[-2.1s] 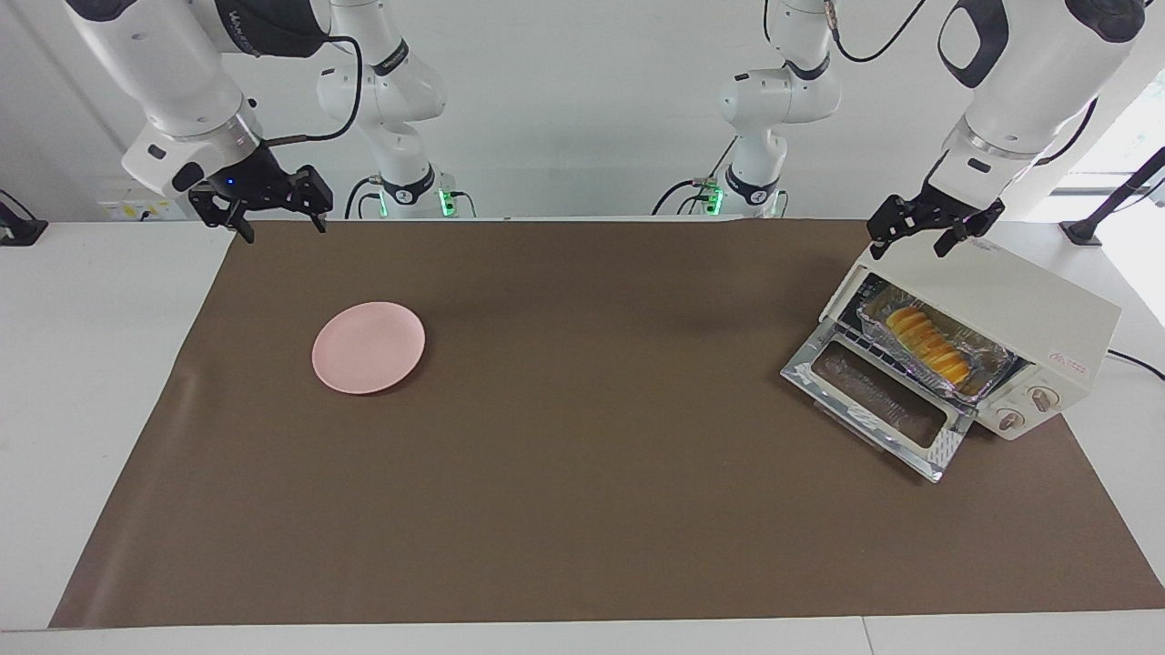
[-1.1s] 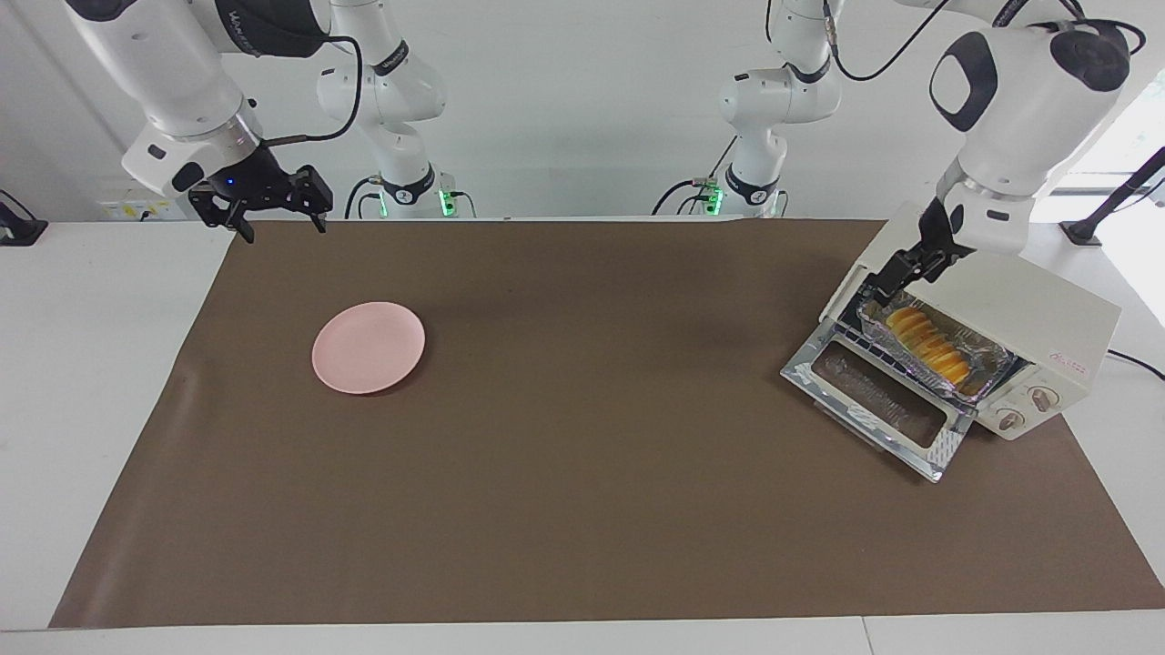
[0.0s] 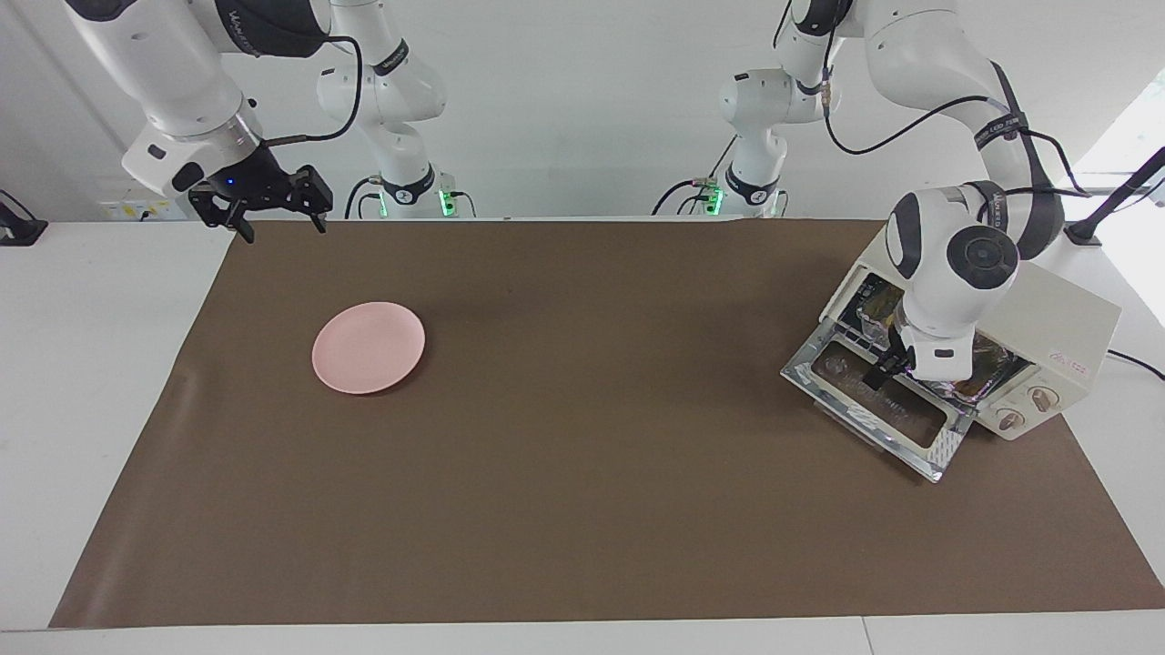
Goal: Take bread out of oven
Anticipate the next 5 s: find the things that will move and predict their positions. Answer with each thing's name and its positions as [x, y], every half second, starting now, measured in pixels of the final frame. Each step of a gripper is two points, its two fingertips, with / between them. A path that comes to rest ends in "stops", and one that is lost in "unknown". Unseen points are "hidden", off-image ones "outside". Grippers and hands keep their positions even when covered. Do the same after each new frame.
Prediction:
foil tray: [930, 342] [930, 342] [906, 354] [797, 382] [654, 370] [636, 371] stops
yellow bread loaf: [927, 346] [927, 347] [903, 362] [787, 388] [642, 378] [628, 381] stops
robot's left gripper: [879, 384]/[914, 349] [879, 383]/[903, 359] [892, 374]/[893, 373] [729, 390]/[730, 390] [605, 369]/[606, 369] [591, 369]/[612, 368] [722, 363]/[773, 346] [870, 280]/[925, 265] [869, 254]/[924, 240] stops
robot's right gripper: [253, 237]/[320, 228] [253, 237]/[320, 228] [253, 237]/[320, 228] [253, 237]/[320, 228] [253, 237]/[320, 228] [253, 237]/[320, 228] [252, 237]/[319, 228] [249, 236]/[316, 227] [378, 285]/[440, 282] [516, 342]/[571, 345] [561, 379]/[613, 387]

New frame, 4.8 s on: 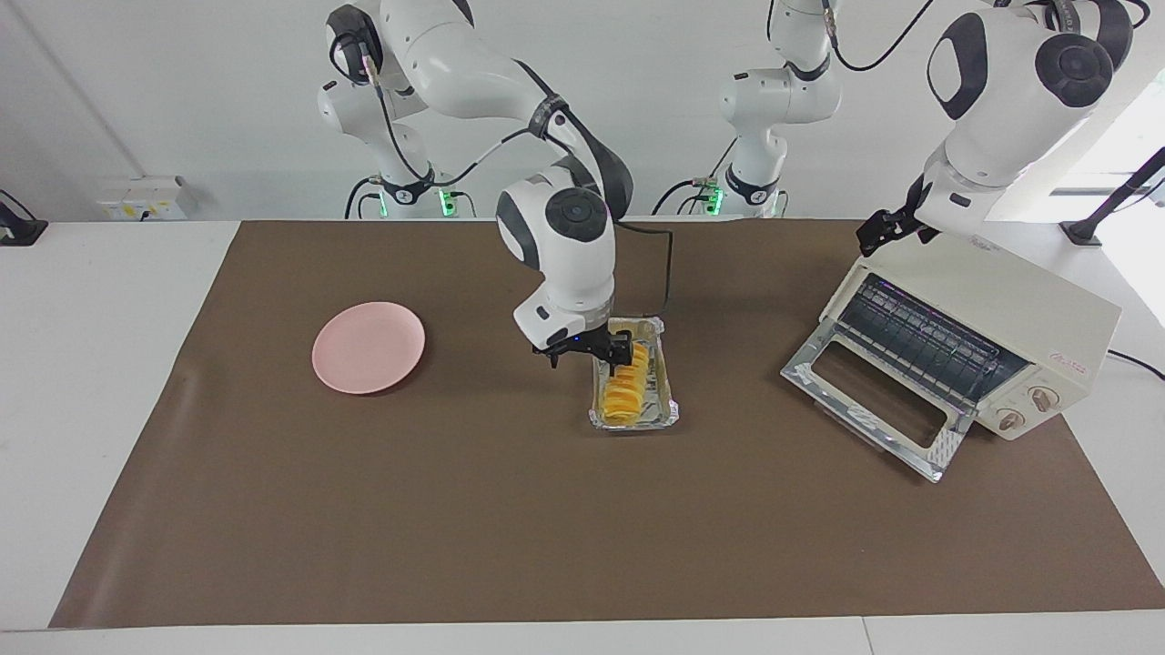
foil tray: [632, 371] [632, 371] [632, 371] [618, 376] [554, 389] [429, 428] [386, 452] [378, 455] stops
yellow bread loaf: [624, 382] [624, 382] [624, 382] [614, 384] [550, 400] [431, 439] [390, 461] [383, 462] stops
robot's right gripper: [557, 367]/[610, 374] [560, 385]/[610, 393] [569, 391]/[599, 395] [587, 394]/[588, 394] [506, 411]/[507, 411] [371, 458]/[372, 458] [345, 483]/[346, 483] [336, 487]/[337, 487] [309, 469]/[352, 463] [340, 471]/[400, 464] [352, 472]/[409, 467]

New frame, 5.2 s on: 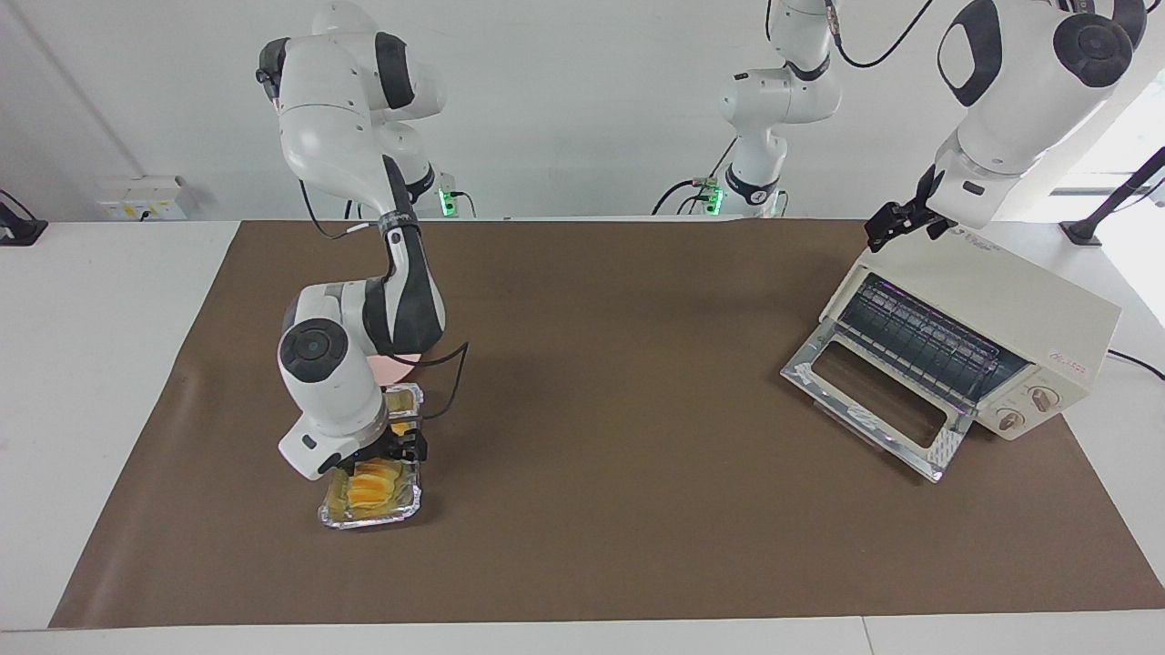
yellow bread loaf: [379, 462] [380, 462] [372, 452] [366, 402] [374, 347] [384, 334] stops
robot's right gripper: [353, 471]/[408, 467] [367, 472]/[393, 471] [365, 468]/[370, 468] [357, 415]/[362, 415] [361, 347]/[365, 347] [377, 340]/[381, 339] [376, 346]/[385, 346] [343, 330]/[391, 327] [304, 292]/[365, 283] [255, 225]/[321, 213] [246, 237]/[313, 225]

